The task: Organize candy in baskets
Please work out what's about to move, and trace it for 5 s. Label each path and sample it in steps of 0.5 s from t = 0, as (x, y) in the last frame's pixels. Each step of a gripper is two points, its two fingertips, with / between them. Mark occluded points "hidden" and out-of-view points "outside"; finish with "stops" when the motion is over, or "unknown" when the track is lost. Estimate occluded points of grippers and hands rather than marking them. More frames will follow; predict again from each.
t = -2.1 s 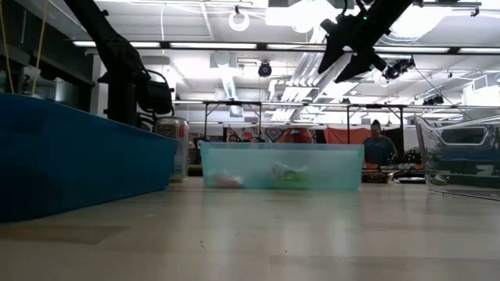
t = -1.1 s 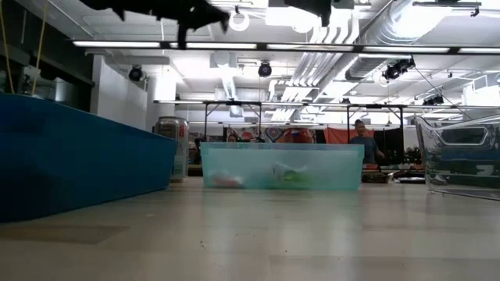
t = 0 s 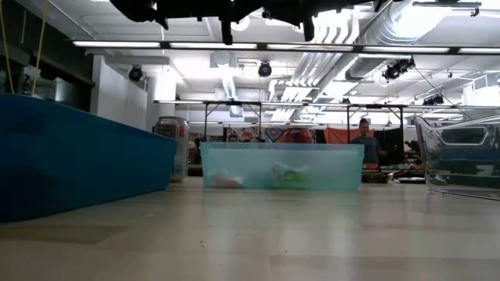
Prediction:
small wrapped candy: (268, 11) (296, 5) (405, 54) (471, 122) (469, 141) (475, 170) (477, 178) stops
robot's left gripper: (270, 0)/(270, 0) (258, 26)/(261, 16) (215, 53)/(219, 40) (212, 51)/(217, 39) (212, 52)/(216, 40) (212, 52)/(216, 40) (200, 51)/(205, 40) (196, 52)/(200, 41) stops
robot's right gripper: (261, 5)/(263, 13) (290, 7)/(291, 11) (428, 49)/(427, 55) outside outside outside/(492, 170) (469, 37)/(448, 64) (351, 99)/(364, 101) (353, 155)/(359, 156) (377, 178)/(385, 177) (371, 182)/(378, 179)

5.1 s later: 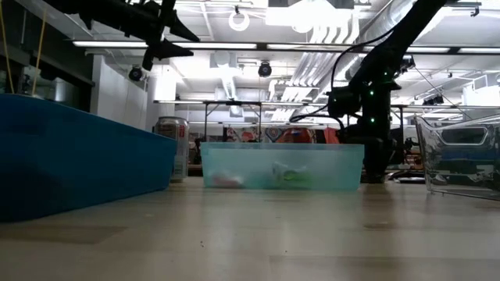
brown patterned candy bar: (373, 178) (338, 103) (299, 27) (317, 18) hidden hidden hidden hidden (489, 181) stops
robot's left gripper: (194, 54)/(199, 43) (204, 26)/(207, 12) (259, 14)/(263, 3) (264, 20)/(267, 13) (218, 43)/(224, 37) (216, 49)/(222, 43) (216, 49)/(221, 44) (216, 49)/(221, 45) (216, 48)/(221, 45) (199, 40)/(204, 36) (159, 97)/(168, 93)
robot's right gripper: (372, 184)/(378, 181) (347, 125)/(347, 125) (294, 16)/(294, 16) (297, 23)/(297, 23) outside outside outside outside outside outside (338, 62)/(355, 71)

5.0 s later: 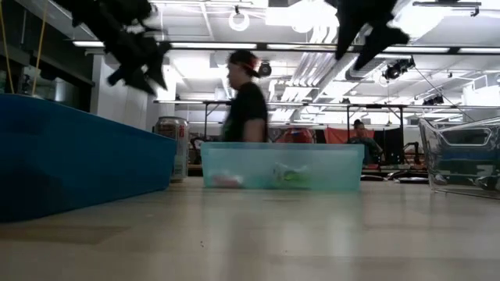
thin wrapped candy: hidden hidden hidden (169, 103) hidden hidden hidden hidden (391, 29) hidden hidden
robot's left gripper: (159, 97)/(168, 93) (127, 149)/(137, 150) (134, 177)/(144, 178) (160, 133)/(160, 133) outside outside outside outside (217, 18)/outside stops
robot's right gripper: (338, 62)/(355, 71) (322, 81)/(337, 89) (323, 80)/(336, 88) (319, 72)/(332, 82) outside/(257, 6) outside outside outside (380, 30)/(380, 30) outside outside

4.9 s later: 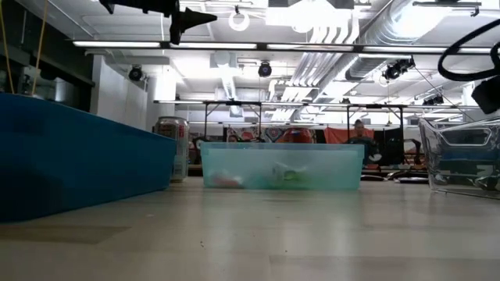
dark candy bar: (408, 175) (408, 175) (408, 175) (408, 175) (408, 175) (408, 175) (410, 173) (416, 167) (348, 61) (422, 24) hidden
robot's left gripper: (217, 18)/(219, 0) (216, 23)/(218, 5) (216, 25)/(218, 7) (215, 25)/(217, 8) (214, 26)/(216, 9) (214, 26)/(216, 9) (214, 26)/(216, 9) (207, 21)/(210, 4) stops
robot's right gripper: outside outside outside outside/(488, 74) (379, 112)/(397, 113) (419, 168)/(445, 165) (433, 187)/(461, 184) (425, 169)/(427, 168) (357, 64)/(357, 65) (467, 18)/(467, 18) outside

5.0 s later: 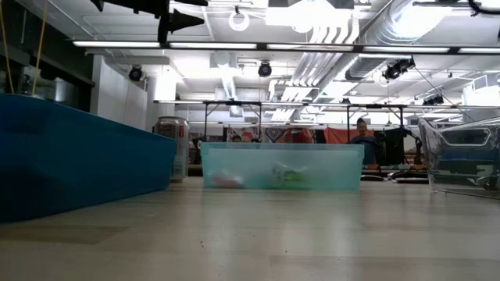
clear plastic bin: (466, 158) (466, 158) (461, 158) (455, 158) stops
brown patterned candy bar: (487, 183) (487, 183) (478, 182) (457, 180) stops
robot's left gripper: (204, 22)/(208, 7) (204, 22)/(208, 7) (204, 25)/(207, 10) (203, 27)/(207, 12) (203, 27)/(207, 12) (203, 27)/(207, 12) (202, 24)/(205, 8) (168, 67)/(177, 58) (95, 137)/(114, 135) (89, 168)/(109, 165) (87, 182)/(95, 182)
robot's right gripper: outside outside outside outside outside outside (422, 29)/(426, 42) (309, 37)/(320, 47) (301, 67)/(312, 77) (311, 75)/(320, 82) (313, 76)/(321, 83)

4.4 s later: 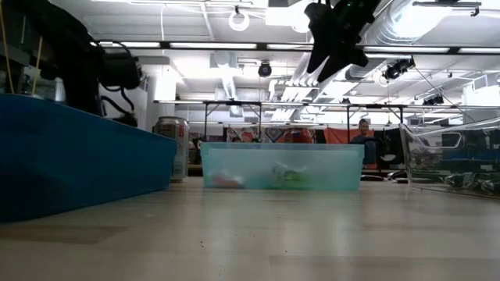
flat dark candy packet: hidden hidden hidden (202, 21) (221, 16) (241, 12) (259, 14) (335, 24) (458, 54) hidden hidden
robot's left gripper: (88, 163)/(109, 160) (82, 183)/(97, 183) (136, 138)/(136, 138) (206, 20)/(206, 20) (252, 1)/(252, 1) outside (249, 2)/outside (203, 23)/(211, 10) (204, 46)/(212, 33) stops
robot's right gripper: (309, 74)/(319, 82) (313, 76)/(321, 83) (310, 75)/(318, 81) (259, 3)/(262, 19) (243, 8)/(249, 20) (244, 4)/(249, 13) (249, 11)/(250, 11) (335, 48)/(335, 48) outside outside outside

